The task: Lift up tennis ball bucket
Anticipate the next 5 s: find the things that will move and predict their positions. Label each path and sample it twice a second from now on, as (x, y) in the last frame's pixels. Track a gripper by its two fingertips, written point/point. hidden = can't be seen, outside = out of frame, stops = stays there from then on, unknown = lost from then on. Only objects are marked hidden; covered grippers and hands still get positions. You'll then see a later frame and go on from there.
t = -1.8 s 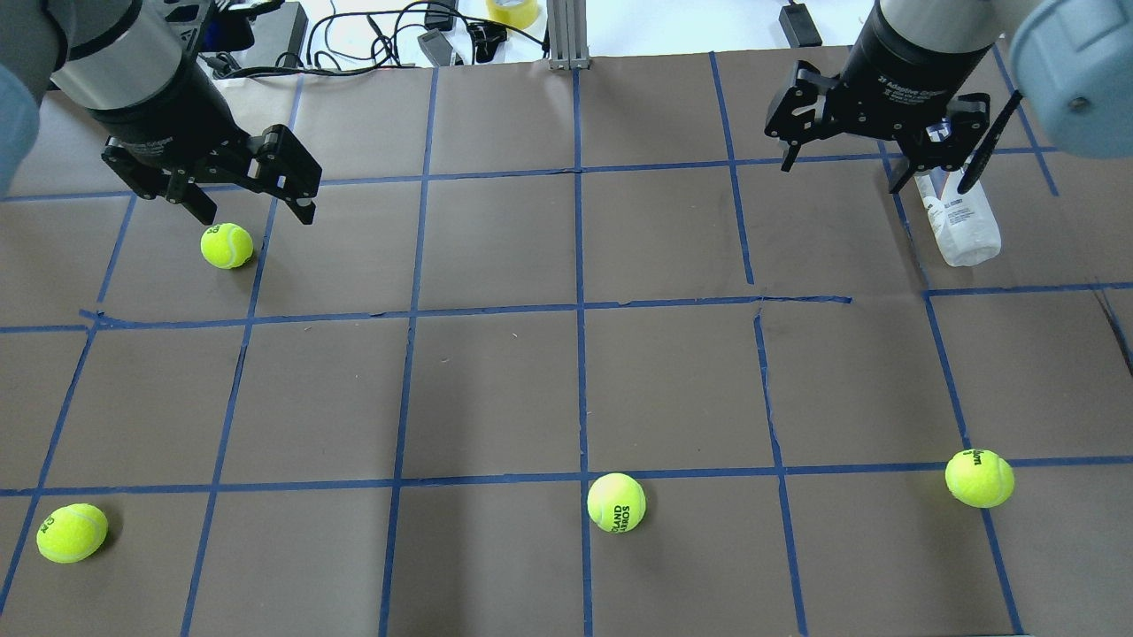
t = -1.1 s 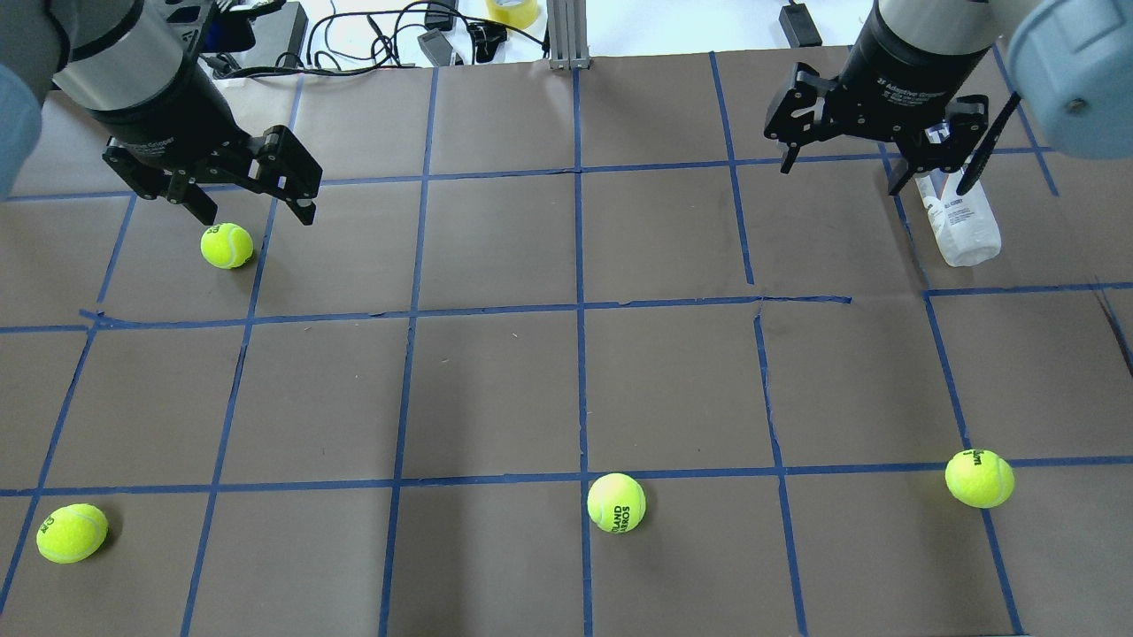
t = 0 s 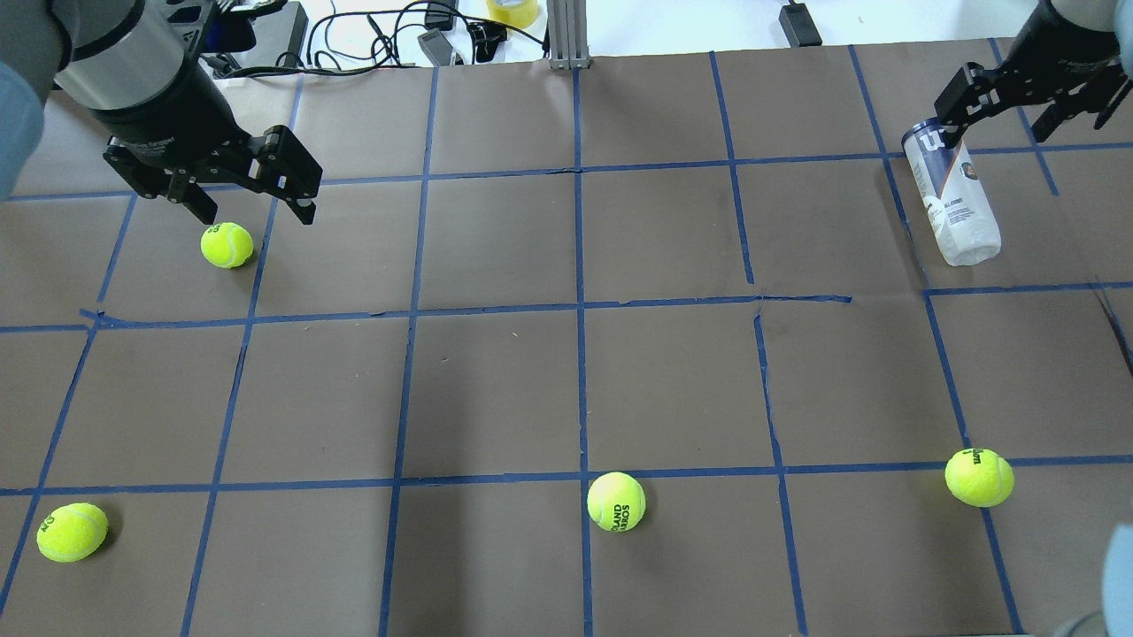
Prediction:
white and navy tennis ball can: (951, 193) (951, 193) (951, 193) (951, 193) (951, 193) (951, 193) (951, 193) (951, 193) (952, 187) (945, 169) (885, 159)
robot's right gripper: (950, 142)/(1033, 136) (949, 134)/(1018, 127) (932, 153)/(994, 148) (918, 181)/(977, 178) (917, 194)/(974, 192) (917, 198)/(974, 195) (915, 205)/(972, 202) (916, 208)/(969, 205) (923, 205)/(966, 202) (917, 186)/(963, 182) (838, 181)/(885, 175)

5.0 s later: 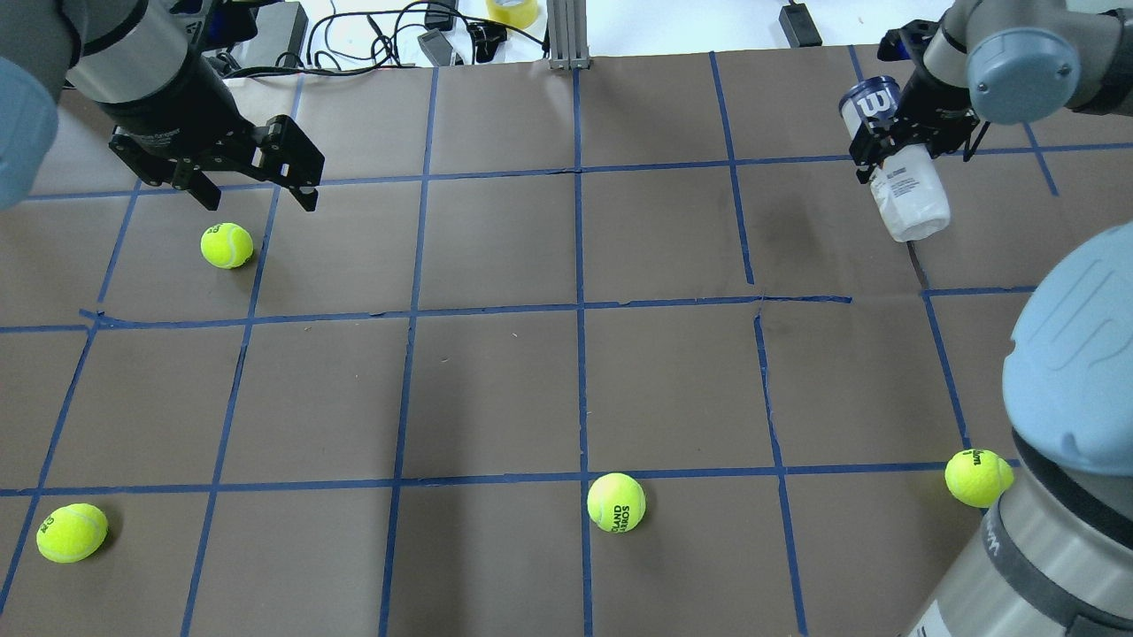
white and navy tennis ball can: (894, 157) (790, 174) (686, 190) (594, 220) (520, 259) (492, 280) (476, 291) stops
robot's left gripper: (221, 203)/(310, 202) (225, 198)/(313, 198) (227, 199)/(314, 198) (227, 197)/(314, 197) (177, 182)/(264, 183) (133, 177)/(215, 170) (128, 180)/(210, 171) (128, 179)/(210, 171) (133, 183)/(214, 174) (142, 185)/(221, 177) (179, 216)/(252, 207)
robot's right gripper: (847, 180)/(893, 174) (753, 183)/(803, 175) (663, 207)/(710, 192) (573, 250)/(615, 224) (514, 282)/(551, 246) (492, 317)/(514, 271) (477, 321)/(482, 269) (485, 316)/(485, 266) (490, 319)/(494, 263) (485, 312)/(492, 252) (507, 264)/(521, 200)

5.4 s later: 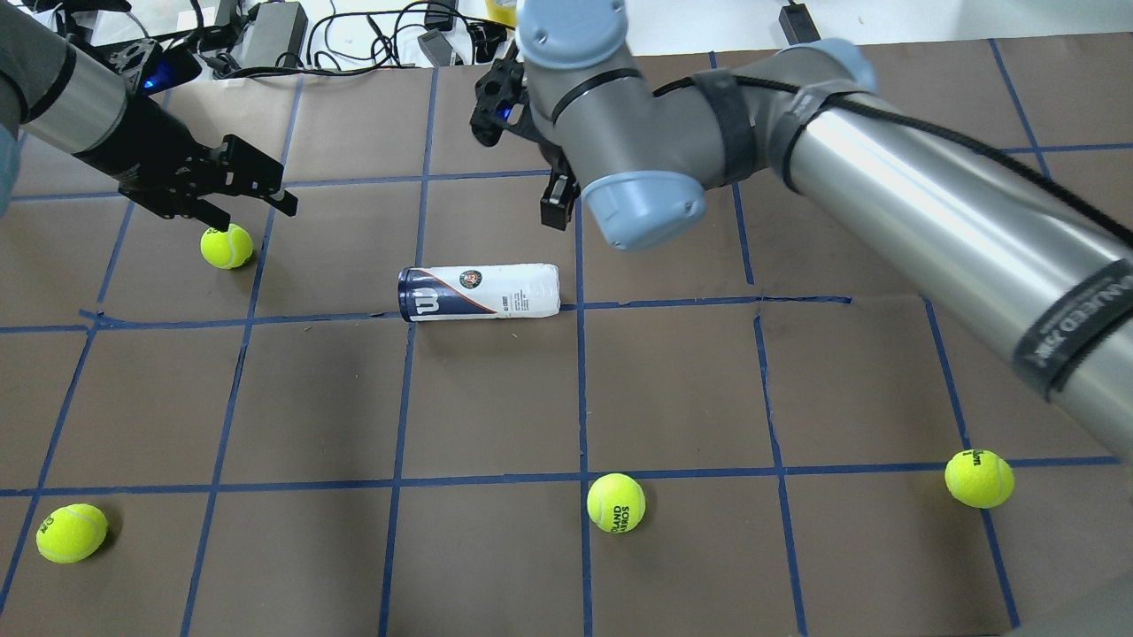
white and navy tennis ball can: (480, 292) (480, 287) (480, 287) (480, 287) (480, 287) (485, 283) (492, 279) (485, 252) (477, 208) (473, 190) (465, 188)
robot's left gripper: (231, 225)/(293, 209) (305, 235)/(353, 215) (352, 251)/(391, 227) (383, 272)/(417, 245) (405, 281)/(435, 251) (423, 289)/(450, 262) (440, 282)/(451, 271) (432, 227)/(433, 226) (442, 167)/(442, 167) (457, 146)/(457, 146) (466, 152)/(466, 152)
robot's right gripper: (565, 215)/(589, 151) (675, 149)/(719, 92) (726, 126)/(799, 90) (759, 142)/(847, 128) (783, 165)/(880, 168) (784, 167)/(882, 171) (786, 165)/(883, 170) (786, 165)/(883, 170) (786, 166)/(883, 171) (787, 170)/(884, 175) (822, 160)/(919, 170)

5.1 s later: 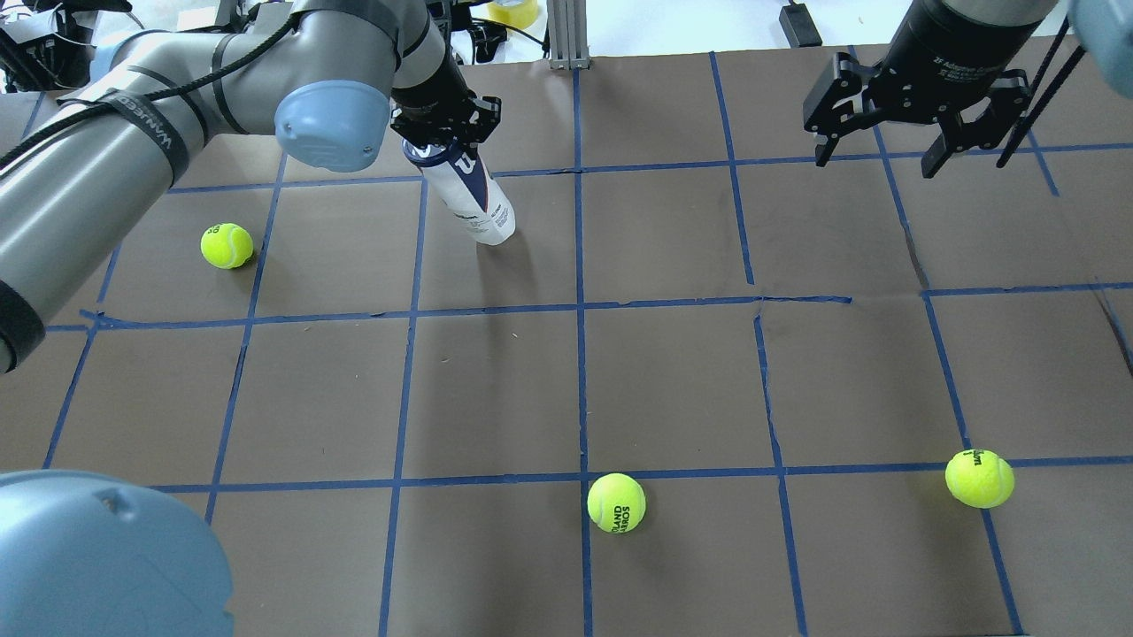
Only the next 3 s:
robot's left gripper: (470, 155)/(470, 155) (478, 167)/(483, 167) (453, 161)/(508, 163) (416, 122)/(491, 124) (305, 118)/(385, 116) (245, 160)/(330, 154) (223, 203)/(311, 197)
robot's right gripper: (824, 159)/(921, 170) (826, 158)/(927, 170) (822, 167)/(922, 180) (812, 172)/(912, 187) (792, 174)/(894, 190) (784, 186)/(888, 193) (782, 183)/(885, 183)

